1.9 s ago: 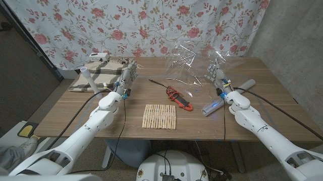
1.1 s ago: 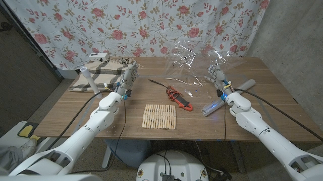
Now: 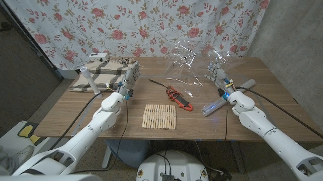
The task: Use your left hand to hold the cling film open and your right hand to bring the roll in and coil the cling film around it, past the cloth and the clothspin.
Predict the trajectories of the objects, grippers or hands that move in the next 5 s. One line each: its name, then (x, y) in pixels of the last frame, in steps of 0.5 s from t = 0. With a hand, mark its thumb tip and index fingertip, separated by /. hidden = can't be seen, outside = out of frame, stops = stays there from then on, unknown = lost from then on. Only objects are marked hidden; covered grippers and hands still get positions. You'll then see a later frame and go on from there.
left robot hand: (140, 73)/(138, 62) (140, 73)/(138, 62) (140, 70)/(138, 61) (141, 66)/(139, 60) (141, 62)/(139, 59) (143, 62)/(139, 58) (145, 62)/(140, 55) (147, 61)/(142, 54) (147, 61)/(142, 52) (146, 62)/(140, 51) (145, 63)/(138, 51)

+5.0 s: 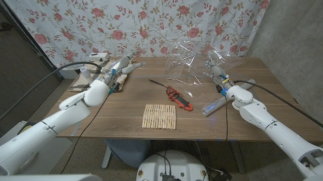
left robot hand: (145, 63)/(138, 51) (144, 65)/(137, 50) (144, 66)/(140, 49) (143, 68)/(139, 50) (141, 70)/(138, 51) (137, 72)/(135, 53) (131, 75)/(132, 55) (128, 78)/(131, 57) (120, 79)/(127, 60) (112, 79)/(123, 63) (103, 79)/(120, 65)

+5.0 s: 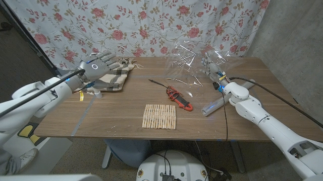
left robot hand: (103, 79)/(120, 65) (101, 80)/(115, 65) (98, 81)/(110, 65) (96, 82)/(105, 65) (94, 82)/(103, 66) (93, 82)/(101, 67) (93, 81)/(100, 67) (93, 81)/(99, 68) (92, 80)/(97, 69) (92, 80)/(96, 70) (91, 80)/(95, 71)

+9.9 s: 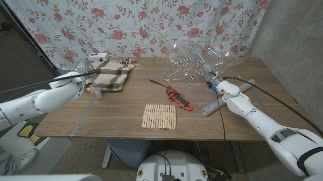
white plastic tube: (91, 83) (91, 83) (91, 83) (91, 83) (92, 84) (94, 84) (96, 84) (98, 83) (101, 82) (103, 81) (109, 78)
left robot hand: (91, 78)/(93, 72) (91, 78)/(93, 73) (91, 79)/(93, 74) (91, 79)/(93, 75) (92, 80)/(94, 75) (93, 80)/(96, 75) (95, 80)/(99, 74) (96, 79)/(100, 74) (98, 79)/(102, 73) (99, 79)/(103, 73) (102, 78)/(106, 71)

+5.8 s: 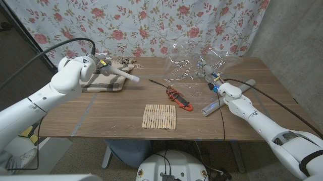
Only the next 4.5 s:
white plastic tube: (118, 72) (126, 71) (128, 68) (127, 64) (127, 65) (127, 66) (128, 66) stops
left robot hand: (108, 75)/(111, 67) (114, 76)/(117, 66) (119, 76)/(120, 64) (118, 75)/(117, 62) (118, 75)/(117, 62) (118, 76)/(118, 62) (120, 76)/(119, 63) stops
right robot hand: (195, 72)/(197, 64) (195, 72)/(197, 64) (195, 72)/(197, 63) (194, 71)/(196, 62) (193, 71)/(195, 61) stops

